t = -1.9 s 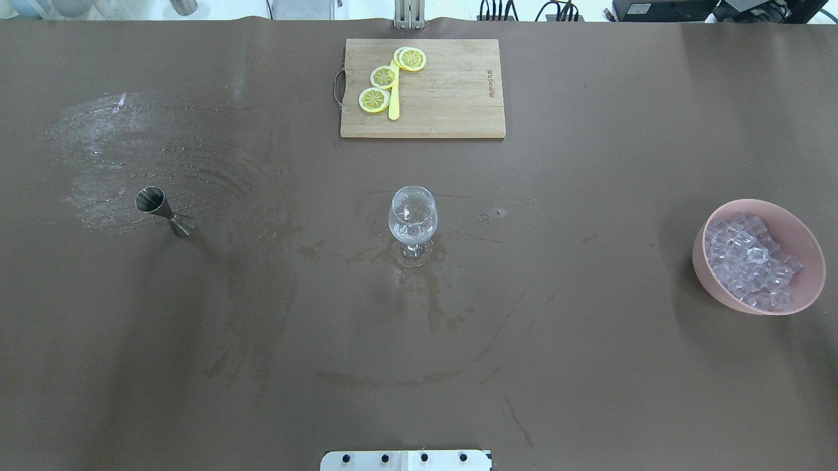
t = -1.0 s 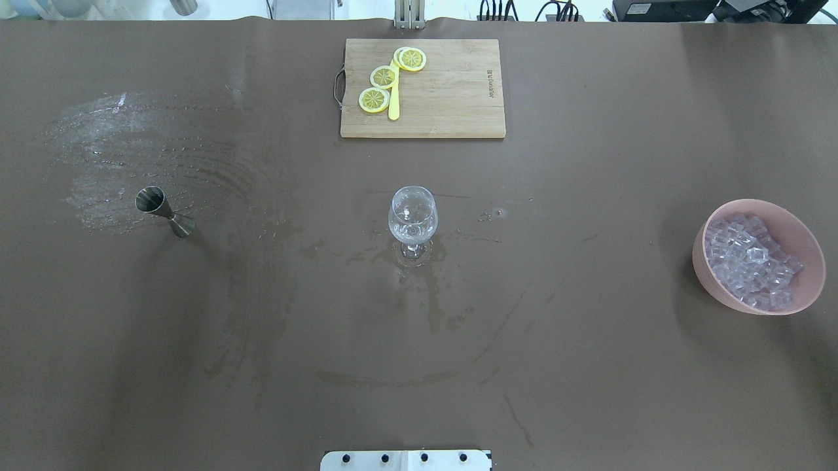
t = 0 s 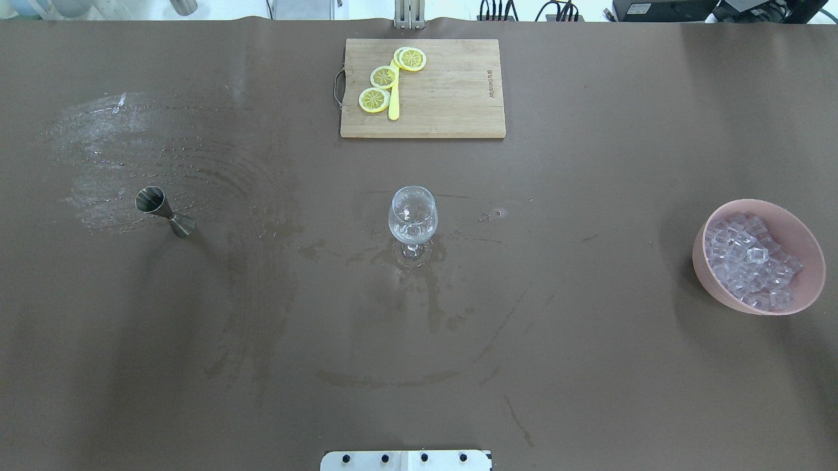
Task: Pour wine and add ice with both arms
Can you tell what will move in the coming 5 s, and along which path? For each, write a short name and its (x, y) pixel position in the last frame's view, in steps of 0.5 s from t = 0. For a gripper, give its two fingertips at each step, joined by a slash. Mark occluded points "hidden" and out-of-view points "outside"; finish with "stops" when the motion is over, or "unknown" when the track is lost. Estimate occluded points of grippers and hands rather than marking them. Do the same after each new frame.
robot's left gripper: outside outside outside outside outside outside/(40, 158) (43, 179)/(93, 193) (65, 195)/(120, 212) (104, 204)/(156, 215) (120, 205)/(169, 211) (113, 205)/(163, 207)

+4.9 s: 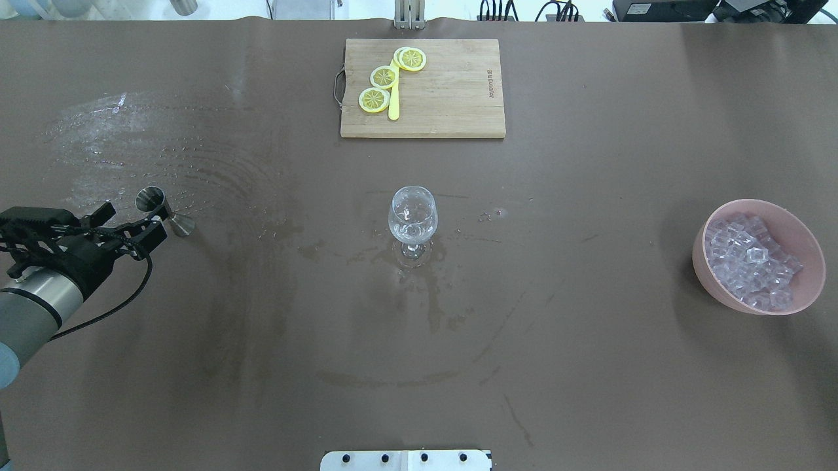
robot's left gripper: (114, 205)/(163, 207) (129, 209)/(178, 211) (134, 216)/(183, 218) (147, 217)/(194, 220) (158, 218)/(204, 222) (158, 215)/(202, 221) (157, 215)/(201, 221) (156, 211)/(197, 216) (160, 207)/(191, 211) (156, 200)/(187, 204) (160, 200)/(187, 203)

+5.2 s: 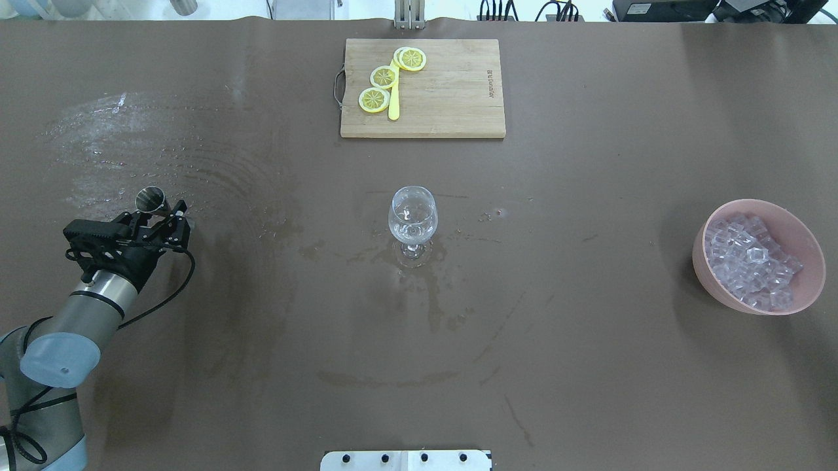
metal jigger: (164, 212) (165, 211) (166, 209) (174, 207) (190, 205) (233, 200) (248, 203) (266, 212) (285, 224) (295, 220) (318, 212)
robot's left gripper: (167, 200)/(189, 202) (174, 200)/(189, 201) (176, 199)/(186, 200) (188, 195)/(198, 197) (211, 190)/(221, 194) (244, 188)/(254, 192) (258, 190)/(267, 195) (279, 203)/(288, 209) (301, 220)/(308, 228) (311, 215)/(317, 224) (341, 207)/(347, 217)

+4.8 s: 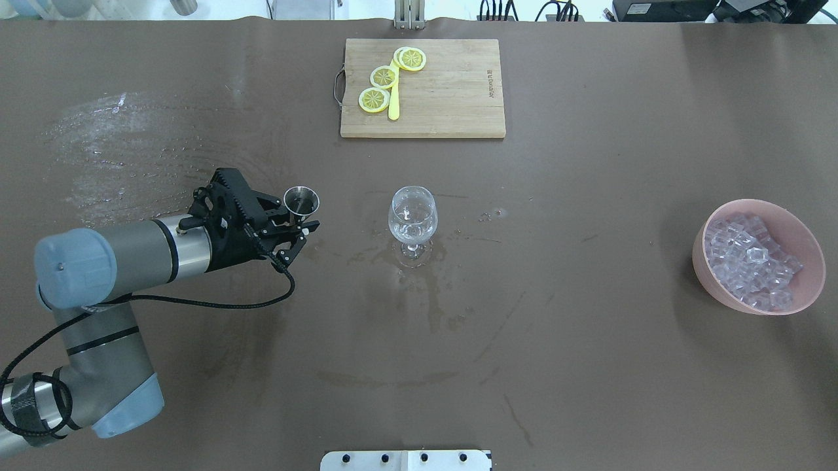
metal jigger: (300, 216) (345, 205) (365, 203) (371, 200) (373, 199) (380, 196) hidden hidden hidden hidden hidden
robot's left gripper: (326, 210)/(332, 220) (355, 208)/(361, 218) (369, 210)/(374, 221) (372, 211)/(377, 222) (370, 210)/(375, 221) (372, 207)/(378, 219) (365, 208)/(370, 219) (366, 201)/(371, 213) (368, 197)/(373, 208) (365, 190)/(370, 202) (361, 190)/(366, 202)

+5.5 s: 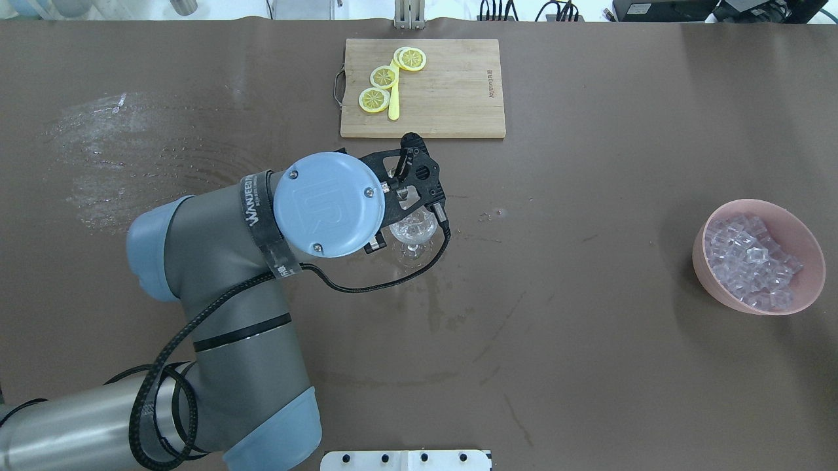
robot's left gripper: (361, 194)/(366, 206) (360, 194)/(364, 207) (353, 190)/(357, 203) (357, 185)/(362, 198) (356, 188)/(360, 200) (358, 185)/(362, 199) (356, 184)/(359, 197) (361, 184)/(364, 197) (373, 181)/(377, 194) (369, 168)/(374, 181) (323, 129)/(330, 141)

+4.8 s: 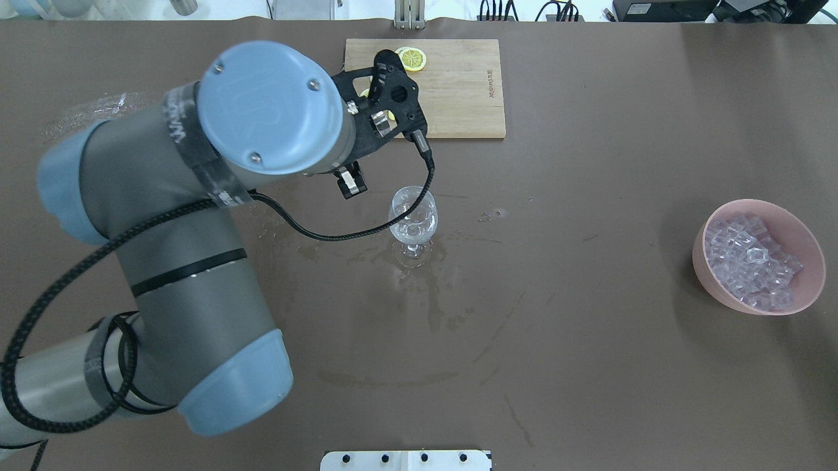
metal jigger: hidden (257, 99) (197, 106) (165, 125) (142, 139) (162, 172) (184, 196) (182, 200) (180, 208) (179, 213) (178, 217)
robot's left gripper: (344, 141)/(350, 155) (270, 113)/(278, 125) (204, 113)/(213, 123) (182, 133)/(191, 140) (163, 137)/(171, 141) (187, 168)/(196, 172) (203, 191)/(213, 195) (200, 197)/(210, 201) (198, 204)/(207, 208) (191, 210)/(200, 214) (193, 214)/(202, 218)

